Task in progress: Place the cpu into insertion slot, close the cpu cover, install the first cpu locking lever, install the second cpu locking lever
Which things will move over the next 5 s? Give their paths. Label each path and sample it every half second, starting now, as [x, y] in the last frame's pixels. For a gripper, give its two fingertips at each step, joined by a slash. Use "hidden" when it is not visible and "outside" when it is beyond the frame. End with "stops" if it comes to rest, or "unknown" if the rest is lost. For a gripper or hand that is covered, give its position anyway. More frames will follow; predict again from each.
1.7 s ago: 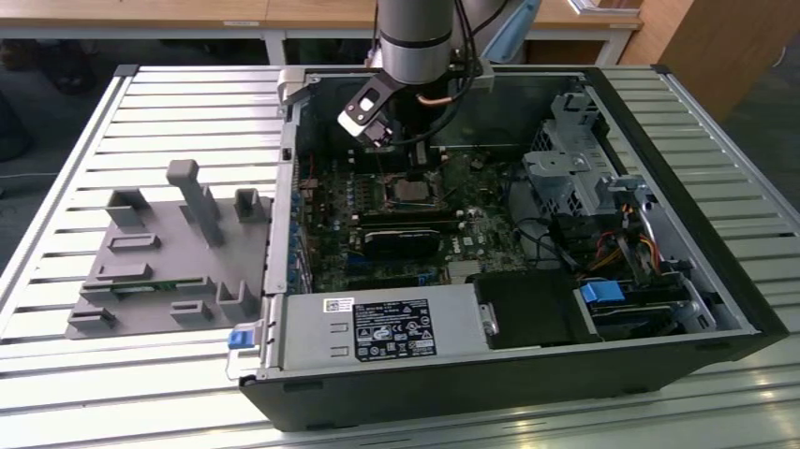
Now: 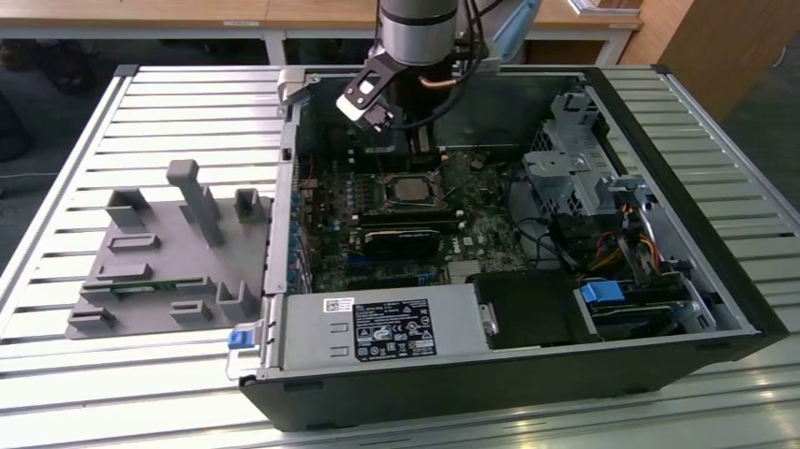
gripper: [418, 173]/[418, 173] [418, 173]/[418, 173] [418, 169]/[418, 168] [418, 165]/[418, 165] [423, 164]/[423, 164] [429, 164]/[429, 164] [431, 163]/[431, 163] [434, 161]/[433, 160] [442, 160]/[442, 160] [451, 160]/[451, 160] [457, 160]/[457, 160]

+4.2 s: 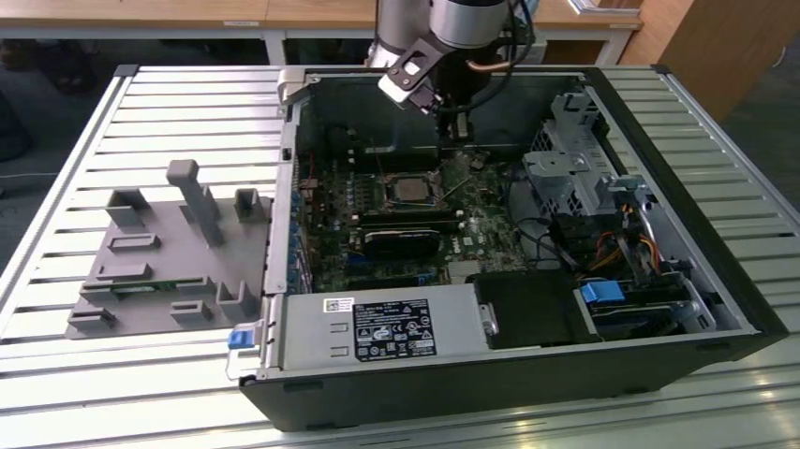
gripper: [446, 160]/[445, 160] [454, 160]/[454, 160] [458, 160]/[458, 160] [462, 161]/[462, 160] [468, 161]/[467, 161] [470, 161]/[470, 161] [473, 161]/[473, 161] [475, 161]/[475, 160] stops

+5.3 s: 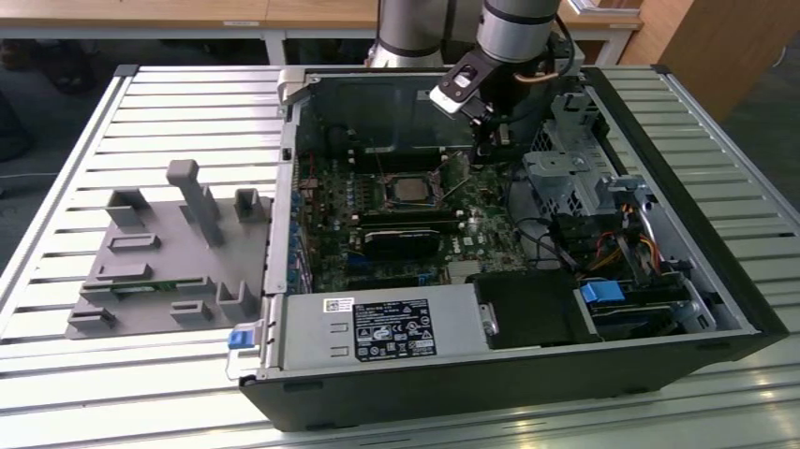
metal CPU socket cover: [455, 176] [452, 175] [450, 174] [447, 173] [444, 172] [440, 171] [437, 171] [431, 172] [421, 176] [417, 179] [416, 181]
gripper: [479, 165]/[478, 165] [478, 166]/[478, 166] [474, 167]/[474, 167] [469, 167]/[469, 167] [463, 168]/[463, 168] [457, 169]/[457, 169] [453, 170]/[453, 170] [449, 171]/[449, 171] [445, 173]/[445, 173] [441, 174]/[441, 174] [435, 175]/[435, 175]

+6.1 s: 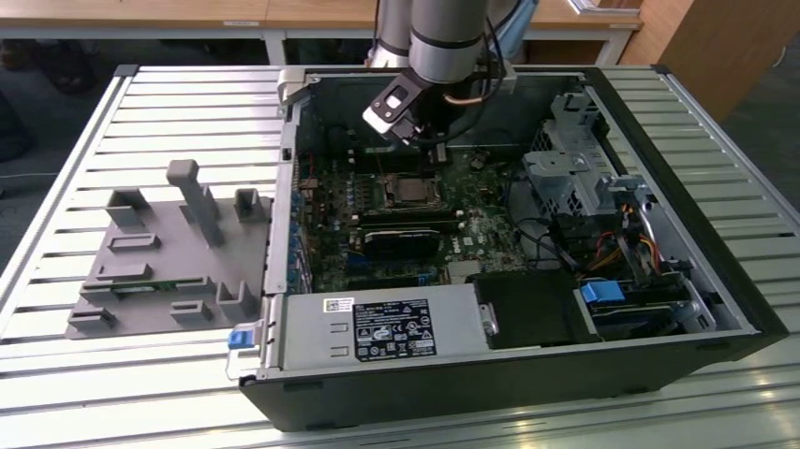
gripper: [427, 179]/[427, 179] [423, 182]/[423, 182] [419, 184]/[419, 183] [412, 185]/[412, 184] [404, 185]/[404, 185] stops

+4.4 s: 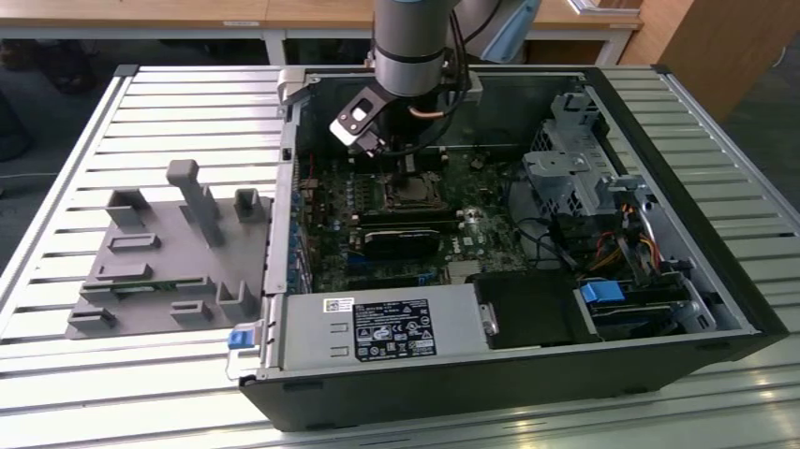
gripper: [401, 188]/[401, 187] [404, 188]/[404, 187] [406, 188]/[406, 187] [407, 187]/[407, 187] [407, 187]/[407, 187] [407, 187]/[407, 187] [408, 186]/[407, 185] [408, 183]/[408, 182] [408, 179]/[408, 179] [409, 171]/[409, 171] [411, 162]/[411, 161]

